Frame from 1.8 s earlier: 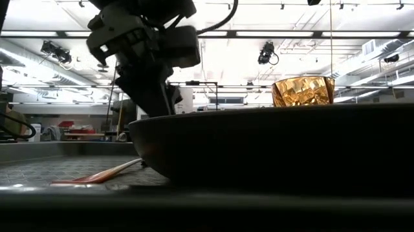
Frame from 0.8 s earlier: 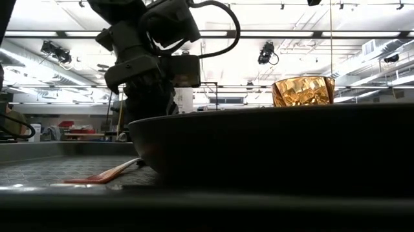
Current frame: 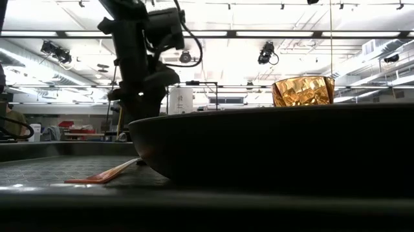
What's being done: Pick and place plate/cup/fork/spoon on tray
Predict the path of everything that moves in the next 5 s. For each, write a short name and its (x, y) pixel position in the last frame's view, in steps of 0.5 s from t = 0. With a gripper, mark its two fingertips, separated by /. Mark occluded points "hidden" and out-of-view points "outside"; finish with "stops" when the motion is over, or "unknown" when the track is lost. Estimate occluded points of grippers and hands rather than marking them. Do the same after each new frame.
metal spoon with wooden handle: hidden hidden hidden hidden hidden hidden hidden hidden (131, 114) (95, 106) (55, 137)
robot's left gripper: (147, 132)/(156, 131) (133, 145)/(146, 146) (135, 148)/(146, 148) (138, 151)/(149, 151) (140, 146)/(151, 145) (138, 151)/(151, 151) (134, 154)/(142, 154) (136, 152)/(138, 152) (142, 109)/(145, 108) (98, 97)/(102, 94) (60, 142)/(67, 139)

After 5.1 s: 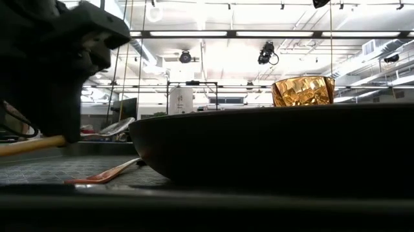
metal spoon with wooden handle: (58, 139) (64, 148) (59, 159) (59, 159) (59, 159) (61, 160) (64, 162) stops
robot's left gripper: (65, 145)/(72, 142) (73, 150)/(83, 147) (49, 152)/(63, 146) (83, 147)/(85, 145) (73, 151)/(67, 151) (84, 156)/(74, 160) (83, 158)/(71, 161) (76, 150)/(68, 155) (106, 138)/(103, 144) (119, 139)/(116, 145) (119, 106)/(117, 105)

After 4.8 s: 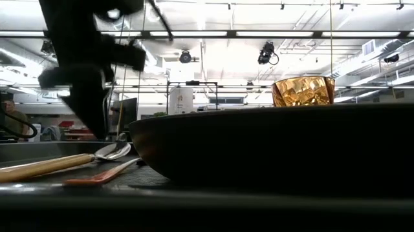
robot's left gripper: (104, 137)/(102, 141) (129, 58)/(126, 53) (126, 33)/(123, 29) (138, 39)/(138, 39) (153, 33)/(153, 33) (150, 19)/(150, 19) outside outside outside (101, 30)/(101, 30) (88, 36)/(87, 36)
robot's right gripper: outside outside outside (319, 25)/(316, 34) (311, 38)/(311, 39) (312, 39)/(312, 39) (312, 51)/(312, 51) stops

